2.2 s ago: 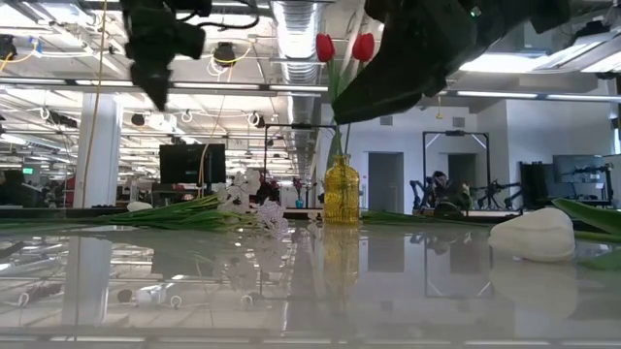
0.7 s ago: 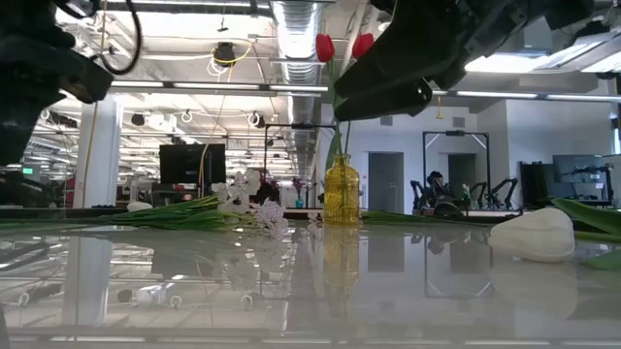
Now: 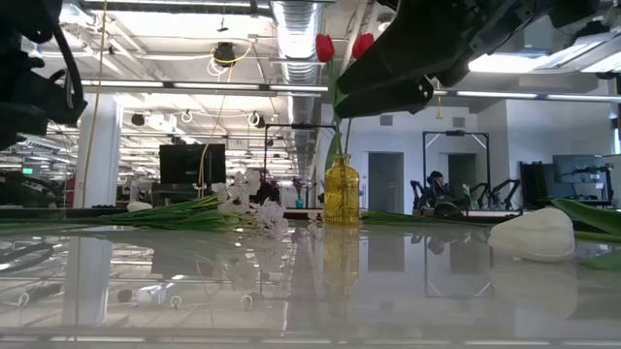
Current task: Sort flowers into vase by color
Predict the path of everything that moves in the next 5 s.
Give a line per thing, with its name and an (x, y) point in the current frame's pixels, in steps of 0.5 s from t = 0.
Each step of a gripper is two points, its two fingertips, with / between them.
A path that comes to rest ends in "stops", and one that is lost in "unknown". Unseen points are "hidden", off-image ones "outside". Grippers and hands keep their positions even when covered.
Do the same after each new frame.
dark purple tulip: (44, 229) (44, 229) (44, 228) (40, 218) (54, 158) (75, 105) (97, 80) (63, 95) (89, 93) (112, 98) (123, 101)
large white blossom bunch: (202, 210) (202, 210) (203, 210) (214, 208) (281, 191) (254, 174) (269, 158) (279, 188) (361, 217) stops
robot's left gripper: outside outside outside outside (122, 150)/(122, 150) (114, 104)/(114, 104) (132, 87)/(132, 87) (101, 111)/(101, 111) (135, 113)/(135, 113) (165, 106)/(165, 106) (151, 110)/(151, 110)
robot's right gripper: (338, 92)/(337, 115) (338, 92)/(337, 116) (337, 91)/(336, 115) (349, 80)/(344, 108) (343, 69)/(339, 100) (341, 72)/(337, 101) (339, 75)/(335, 102) (334, 78)/(332, 104) (340, 88)/(337, 111) (332, 99)/(327, 110) (308, 57)/(306, 71)

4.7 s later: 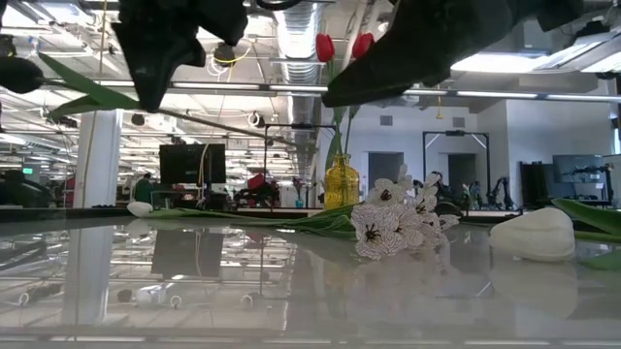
dark purple tulip: (121, 100) (123, 101) (128, 102) (128, 100) (136, 113) (150, 134) hidden hidden hidden hidden hidden
robot's left gripper: (148, 110)/(148, 110) (148, 108)/(148, 108) (153, 106)/(153, 106) (159, 106)/(159, 106) (164, 108)/(163, 108) (182, 97)/(165, 87) (228, 26)/(223, 6) outside outside outside outside
robot's right gripper: (330, 94)/(324, 104) (305, 65)/(305, 77) (283, 123)/(290, 120) (295, 146)/(299, 140) (298, 143)/(298, 143) (325, 147)/(325, 147) (321, 116)/(321, 116) outside outside outside outside

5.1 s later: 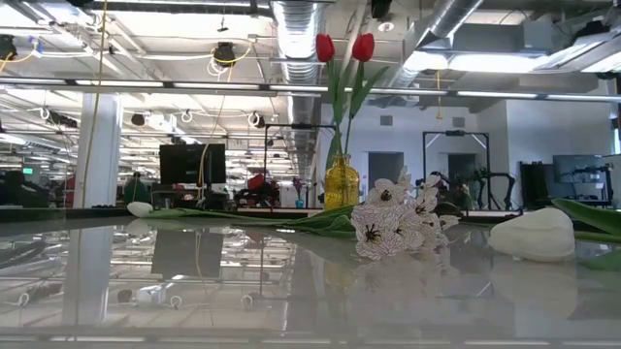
dark purple tulip: hidden (294, 19) (312, 24) (319, 31) (337, 36) (380, 40) (393, 41) (378, 59) (364, 76) (357, 89) (358, 100)
robot's left gripper: outside outside outside outside outside (267, 79)/(260, 68) (274, 74)/(266, 65) (273, 73)/(265, 64) stops
robot's right gripper: outside outside outside outside outside (383, 34)/(383, 34) (388, 84)/(388, 85) (360, 89)/(360, 89) (359, 84)/(359, 84) (349, 104)/(349, 104) (345, 110)/(348, 114)

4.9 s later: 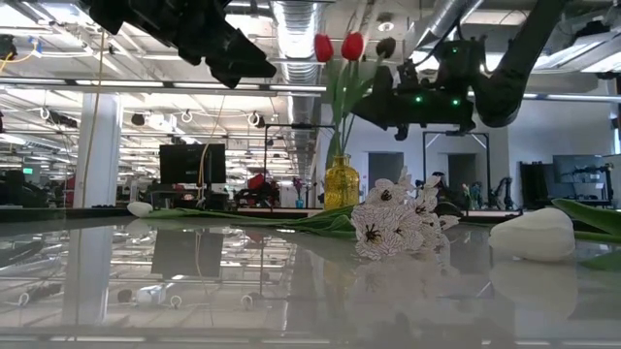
dark purple tulip: (360, 97) (348, 114) (353, 119) stops
large white blossom bunch: (365, 219) (365, 219) (365, 219) (365, 219) (365, 219) (365, 219) (365, 219) (362, 144) (359, 68) (357, 23) hidden
robot's left gripper: (273, 70)/(264, 59) (271, 71)/(262, 60) (272, 70)/(262, 59) (250, 103)/(241, 92) (234, 128)/(229, 120) (252, 100)/(244, 91) (281, 190)/(274, 196) (287, 226)/(280, 229) (274, 201)/(273, 201) outside outside
robot's right gripper: (347, 105)/(350, 109) (337, 134)/(341, 138) (364, 129)/(368, 132) (413, 142)/(414, 150) (558, 82)/(537, 109) outside outside outside (597, 139)/(567, 153) (560, 128)/(536, 139) (511, 107)/(493, 118)

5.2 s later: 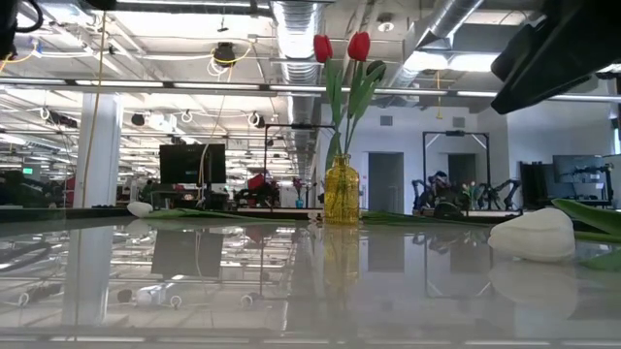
robot's right gripper: (509, 101)/(491, 114) (503, 87)/(485, 102) (502, 87)/(484, 102) outside outside outside outside outside outside outside outside

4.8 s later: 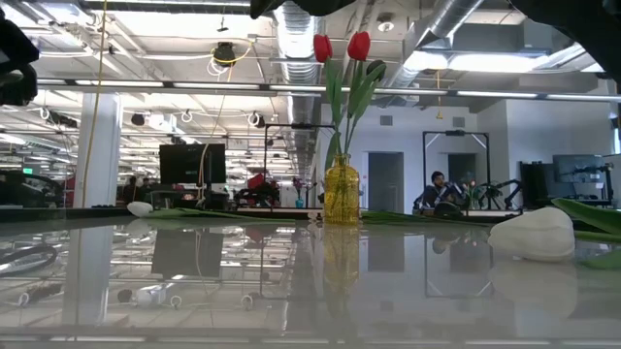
small white blossom bunch: (382, 217) (382, 217) (382, 217) (382, 217) (382, 217) (382, 217) (382, 217) (419, 205) (468, 137) hidden hidden
robot's left gripper: outside outside outside (81, 40)/(48, 20) (161, 19)/(158, 22) (207, 56)/(206, 58) (205, 64)/(203, 64) (195, 77)/(191, 75) (193, 74)/(186, 65) (207, 39)/(193, 21) outside
robot's right gripper: outside outside outside outside/(405, 1) (474, 86)/(473, 87) (442, 185)/(441, 184) (436, 232)/(436, 227) (478, 201)/(479, 201) (553, 129)/(553, 129) outside outside

